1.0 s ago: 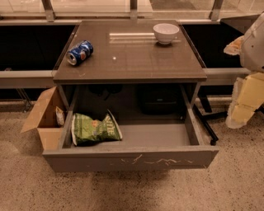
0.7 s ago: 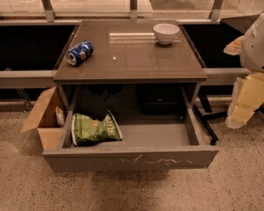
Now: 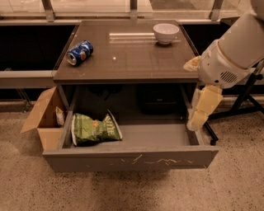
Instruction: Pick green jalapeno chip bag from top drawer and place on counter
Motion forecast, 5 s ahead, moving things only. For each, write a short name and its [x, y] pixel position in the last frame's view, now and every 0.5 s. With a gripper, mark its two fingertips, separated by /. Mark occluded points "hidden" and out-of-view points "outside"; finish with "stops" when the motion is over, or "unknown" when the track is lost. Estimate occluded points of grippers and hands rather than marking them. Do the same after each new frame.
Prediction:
robot gripper: [191, 128]/[184, 67] [174, 130]/[166, 76] [165, 129]/[156, 79] [148, 130]/[140, 85] [131, 131]/[123, 91] [122, 132]/[116, 93] [113, 133]/[108, 95] [108, 134]/[103, 97] [103, 137]/[97, 102] [99, 138]/[93, 106] [95, 135]/[90, 114]

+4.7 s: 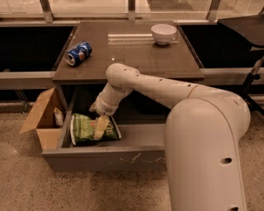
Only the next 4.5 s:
green jalapeno chip bag: [95, 129] [94, 129] [97, 126] [105, 120] [115, 108] [116, 102] [124, 82] [129, 61] [133, 50] [137, 46]
robot gripper: [97, 138]/[90, 110] [94, 133]/[90, 116] [97, 127]/[95, 117] [104, 120]/[103, 111] [115, 109]/[113, 102] [116, 102]/[115, 95] [123, 82]/[122, 74] [128, 62]/[127, 53] [132, 50]/[131, 42] [136, 46]/[135, 38]

